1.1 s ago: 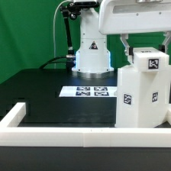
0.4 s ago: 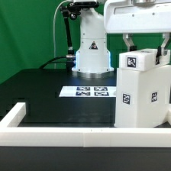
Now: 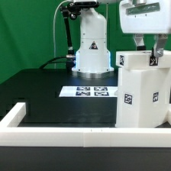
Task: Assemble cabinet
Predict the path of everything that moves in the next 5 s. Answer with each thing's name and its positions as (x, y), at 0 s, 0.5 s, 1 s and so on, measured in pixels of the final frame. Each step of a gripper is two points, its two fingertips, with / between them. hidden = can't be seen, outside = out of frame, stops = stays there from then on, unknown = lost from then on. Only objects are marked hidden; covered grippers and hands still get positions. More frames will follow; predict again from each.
white cabinet top: (147, 60) (149, 59) (150, 59) (143, 60) stops
white cabinet body: (144, 96) (144, 96) (142, 95) (139, 96) stops
gripper: (142, 54)/(156, 56) (149, 53)/(153, 56) (154, 52)/(152, 56) (155, 52)/(154, 57) (156, 46)/(159, 49) (150, 44)/outside (145, 45)/outside (147, 46)/outside (153, 50)/(164, 44) (144, 60)/(155, 54) (144, 60)/(153, 55)

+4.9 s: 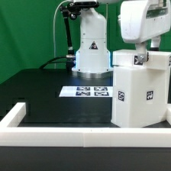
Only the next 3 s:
white cabinet top: (143, 59) (144, 59) (146, 57) (147, 57) (148, 58) (148, 58) (145, 59)
white cabinet body: (140, 95) (141, 95) (143, 92) (143, 93) (144, 93) stops
gripper: (144, 60)/(153, 55) (140, 60)/(156, 56) (136, 58)/(161, 56) (134, 56)/(160, 56) (133, 56)/(155, 58) (139, 54)/(147, 58) (144, 53)/(142, 57)

